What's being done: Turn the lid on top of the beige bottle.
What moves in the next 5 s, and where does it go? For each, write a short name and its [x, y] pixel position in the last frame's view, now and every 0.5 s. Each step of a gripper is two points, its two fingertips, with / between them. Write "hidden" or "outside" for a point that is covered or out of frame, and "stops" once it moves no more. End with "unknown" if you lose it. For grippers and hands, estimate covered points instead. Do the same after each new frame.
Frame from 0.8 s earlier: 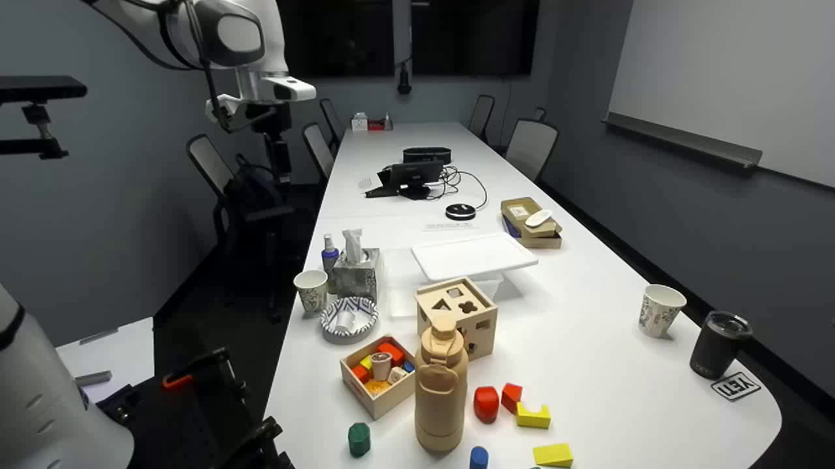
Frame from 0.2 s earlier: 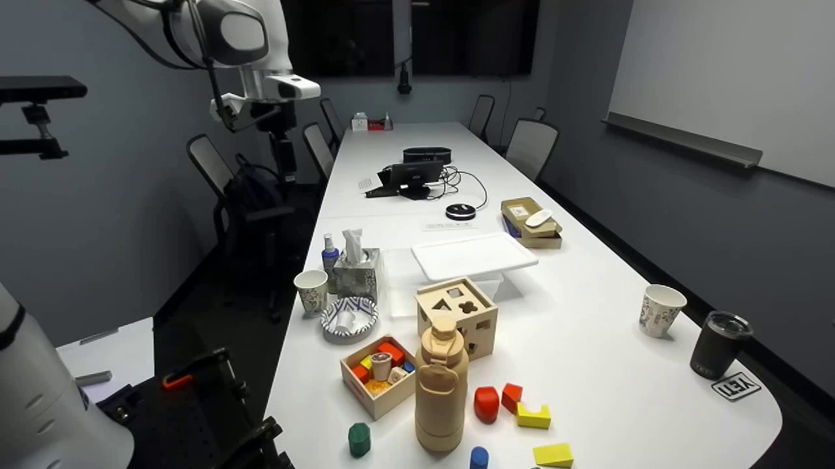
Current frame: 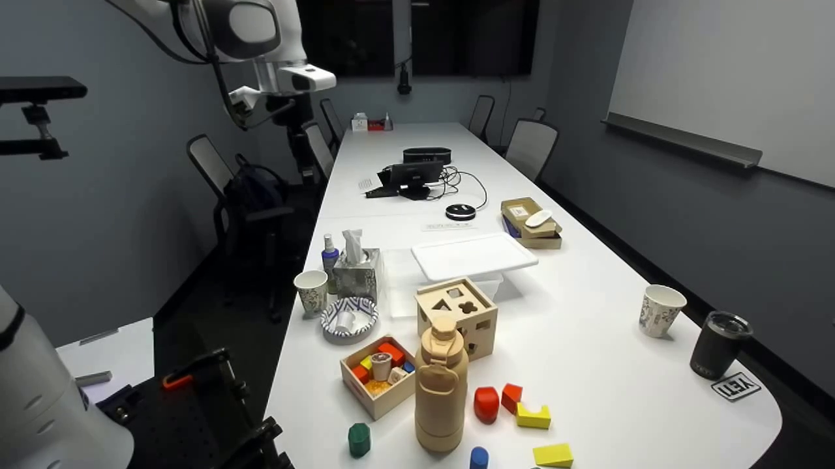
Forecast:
gripper: [312, 185]/[305, 171] [370, 182]/[371, 162] [408, 220]/[412, 194] [434, 264]/[440, 236] [442, 307]/[452, 277] [440, 334]/[451, 303] [440, 336]/[447, 312] [443, 333]/[448, 317] [441, 327]/[444, 312] [444, 327]/[441, 313] [439, 330]/[431, 315]

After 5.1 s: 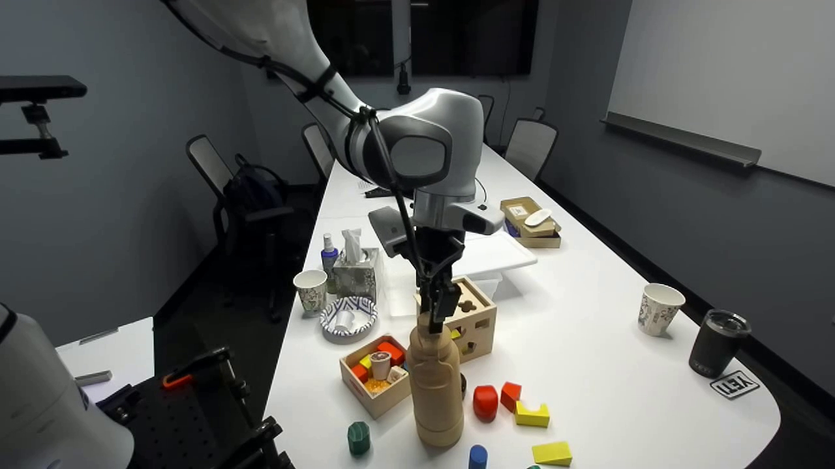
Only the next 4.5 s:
gripper: [437, 331]/[428, 316] [442, 331]/[430, 317] [452, 328]/[440, 315] [452, 323]/[436, 313] [458, 326]/[439, 318] [456, 325]/[436, 317] [456, 326]/[436, 318] [463, 323]/[439, 316] [479, 307]/[434, 296] [474, 262]/[437, 250]

